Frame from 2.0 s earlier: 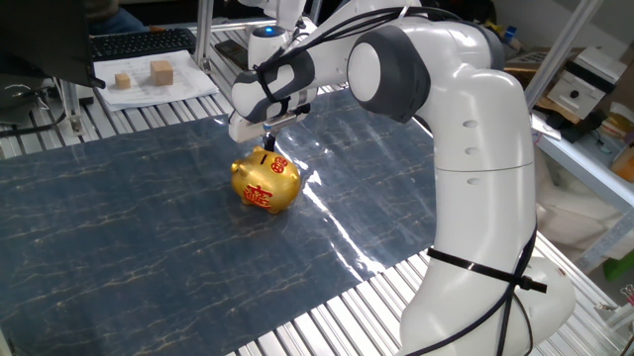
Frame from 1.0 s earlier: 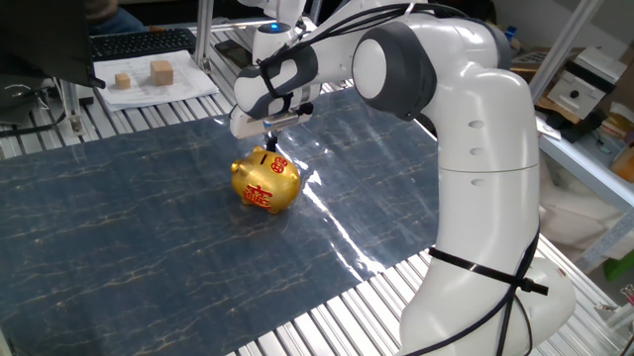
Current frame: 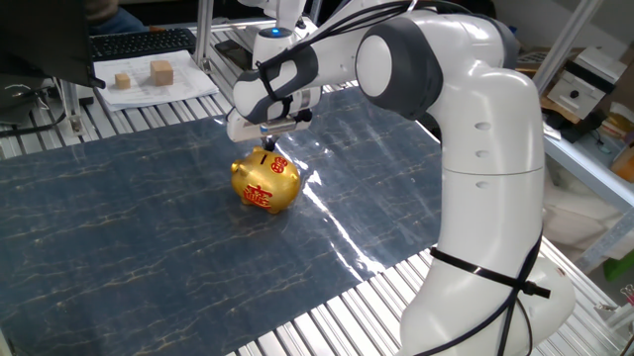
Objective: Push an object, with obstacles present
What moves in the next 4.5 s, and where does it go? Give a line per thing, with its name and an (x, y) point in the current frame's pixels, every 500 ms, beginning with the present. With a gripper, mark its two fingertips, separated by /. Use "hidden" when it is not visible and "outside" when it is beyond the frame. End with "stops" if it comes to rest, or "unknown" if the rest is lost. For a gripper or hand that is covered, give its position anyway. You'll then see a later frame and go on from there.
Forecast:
small wooden cube: hidden hidden hidden (298, 166) (305, 167) (311, 167) stops
gripper: (268, 159)/(268, 159) (266, 164)/(266, 164) (272, 164)/(272, 164) (282, 166)/(282, 166) (295, 167)/(295, 167) (310, 169)/(310, 169) (314, 170)/(314, 170) (316, 169)/(316, 169) (312, 164)/(312, 164) (309, 157)/(309, 157)

